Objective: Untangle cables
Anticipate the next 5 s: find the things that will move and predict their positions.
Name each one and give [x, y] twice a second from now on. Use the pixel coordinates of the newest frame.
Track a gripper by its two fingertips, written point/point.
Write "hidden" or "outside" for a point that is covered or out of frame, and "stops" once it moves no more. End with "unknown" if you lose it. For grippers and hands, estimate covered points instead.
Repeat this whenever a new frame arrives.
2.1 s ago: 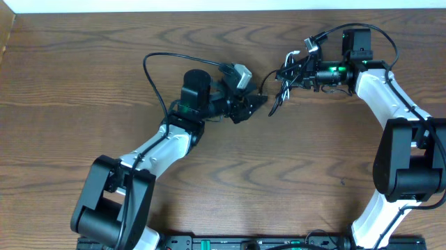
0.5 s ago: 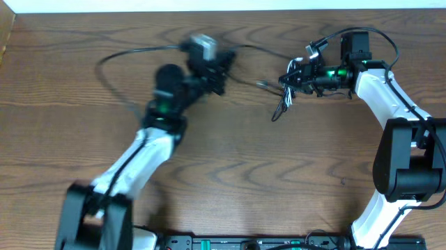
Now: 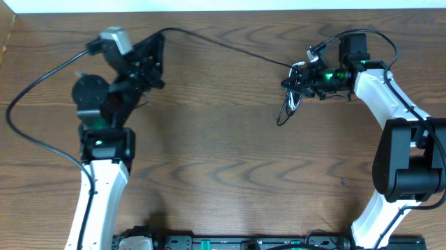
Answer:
black cable: [252, 75] [256, 89] [263, 101] [261, 125] [260, 142] [261, 143] stops
white coiled cable: [294, 88] [298, 99] [307, 107] [308, 121] [306, 124] [302, 127] [300, 130] stops
robot's left gripper: [157, 37]/[158, 37] [166, 68]/[167, 68] [172, 102]/[173, 101] [168, 133]/[175, 127] [154, 146]/[174, 133] [174, 124]/[194, 115] [230, 118]/[252, 119] [256, 126]/[275, 130] [260, 125]/[281, 129] [270, 125]/[287, 130] [269, 120]/[283, 124]
robot's right gripper: [284, 85]/[284, 85] [284, 95]/[284, 95] [293, 101]/[294, 101] [288, 121]/[289, 121] [273, 124]/[298, 122] [270, 115]/[300, 114] [283, 106]/[312, 108] [295, 101]/[323, 105] [299, 99]/[327, 104] stops

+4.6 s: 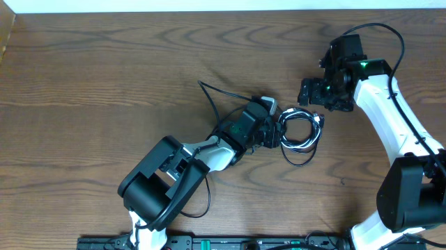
black cable: [262, 144] [264, 145] [266, 147] [262, 147] [261, 148] [261, 148] [261, 148] [262, 147] [260, 142] [256, 135] [254, 131]
white coiled cable: [300, 130] [303, 131] [305, 133] [300, 135] [298, 135] [298, 135] [298, 136] [299, 136] [292, 133] [281, 129] [274, 126]
robot's left gripper: [270, 125]/[286, 129] [270, 121]/[284, 125] [283, 127]/[287, 130] [281, 121]/[282, 122] [250, 120]/[251, 120] [220, 109]/[221, 109] stops
robot's right gripper: [299, 99]/[329, 103] [299, 98]/[329, 102] [299, 98]/[329, 103] [298, 98]/[328, 103] [289, 114]/[311, 114] [277, 141]/[293, 135] [277, 146]/[291, 139] [283, 143]/[285, 142] [273, 144]/[273, 144] [266, 121]/[266, 121] [262, 120]/[262, 120]

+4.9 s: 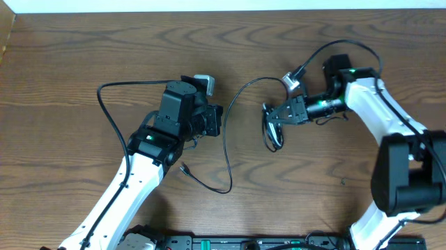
black cable: [253, 130] [256, 133] [259, 137] [261, 138] [261, 138] [261, 138] [262, 138] [260, 139] [253, 129] [255, 111] [248, 103]
white coiled cable: [273, 126] [279, 129] [285, 133] [287, 134] [287, 133] [287, 133] [289, 133] [286, 134] [277, 119] [273, 106] [259, 106]
robot's left gripper: [220, 109]/[222, 109] [220, 109]/[222, 109] [220, 110]/[222, 110] [227, 106]/[237, 107] [265, 122]/[278, 125] [260, 124]/[278, 124] [266, 125]/[280, 125] [270, 128]/[274, 128] [268, 105]/[269, 104] [272, 90]/[273, 91] [262, 84]/[263, 84]
robot's right gripper: [267, 118]/[267, 118] [260, 125]/[260, 125] [271, 126]/[275, 127] [293, 95]/[307, 97] [307, 95]/[323, 98] [307, 95]/[324, 98] [308, 95]/[324, 98] [308, 95]/[325, 98] [307, 98]/[324, 100] [291, 95]/[305, 95] [270, 92]/[283, 89]

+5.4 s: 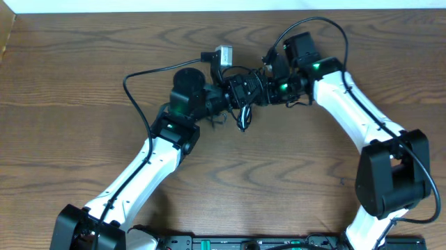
black cable: [241, 99] [249, 90] [249, 101] [217, 130] [223, 121] [223, 124] [223, 120] [234, 87] [242, 72] [259, 75] [276, 100]
white coiled cable: [245, 108] [253, 94] [254, 104] [212, 146] [219, 133] [218, 136] [217, 129] [227, 91] [233, 74] [244, 76] [260, 103]
robot's left gripper: [265, 78]/[266, 77] [245, 79]/[246, 78] [216, 119]/[217, 118] [205, 125]/[206, 124] [214, 116]/[215, 116] [214, 115]/[215, 115] [212, 105]/[214, 105] [215, 57]/[216, 57] [215, 36]/[216, 36] [217, 43]/[218, 43] [225, 73]/[226, 73]
robot's right gripper: [250, 98]/[266, 97] [262, 95]/[276, 98] [287, 97]/[300, 101] [267, 94]/[278, 94] [236, 75]/[244, 73] [210, 93]/[221, 91] [229, 101]/[229, 101] [261, 95]/[261, 95] [281, 94]/[281, 94] [308, 88]/[318, 93] [286, 82]/[297, 85]

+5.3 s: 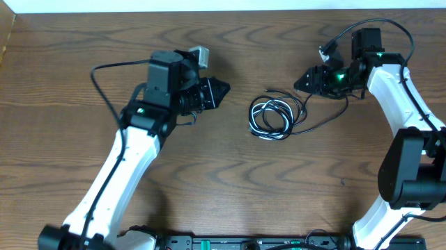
black cable: [287, 115] [287, 115] [287, 115] [287, 115] [281, 109] [274, 101] [269, 99] [266, 104] [265, 105] [263, 107] [259, 112]
white coiled cable: [270, 119] [270, 119] [271, 119] [272, 119] [266, 112] [259, 104] [253, 103] [249, 108] [251, 109] [248, 112] [242, 117]
robot's left gripper: [228, 87]/[229, 87] [257, 113]/[260, 114] [267, 127]/[274, 131] [266, 127]/[273, 135] [270, 132]/[271, 134] [264, 113]/[265, 114] [257, 91]/[258, 91] stops
robot's right gripper: [295, 86]/[308, 90] [309, 90]/[328, 94] [310, 93]/[331, 98] [310, 94]/[331, 98] [309, 95]/[330, 100] [296, 96]/[316, 98] [265, 88]/[283, 88] [260, 84]/[275, 87] [269, 91]/[269, 91] [260, 95]/[272, 97] [255, 103]/[265, 105]

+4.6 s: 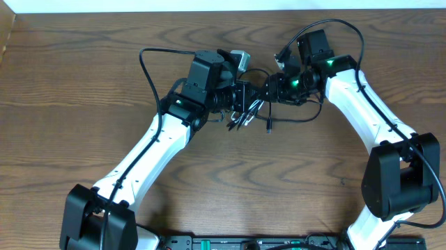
black cable: [262, 108] [259, 112] [258, 118] [267, 117] [250, 117] [248, 119] [248, 119] [248, 119] [248, 119] [248, 119] [252, 120]
white coiled cable: [247, 112] [240, 118] [243, 121] [255, 119] [233, 116] [231, 119] [231, 119] [231, 119] [231, 119] [231, 119] [237, 119]
robot's left gripper: [258, 90]/[259, 90] [257, 90]/[258, 90] [257, 90]/[258, 90] [228, 105]/[229, 105] [211, 114]/[212, 114] [219, 108]/[235, 113] [222, 115]/[237, 120] [203, 98]/[218, 104] [200, 107]/[214, 112] [201, 109]/[215, 115] [208, 111]/[219, 116]
robot's right gripper: [258, 96]/[270, 98] [253, 105]/[263, 107] [257, 112]/[257, 112] [273, 104]/[273, 104] [315, 93]/[315, 93] [301, 92]/[314, 94] [292, 92]/[306, 94] stops

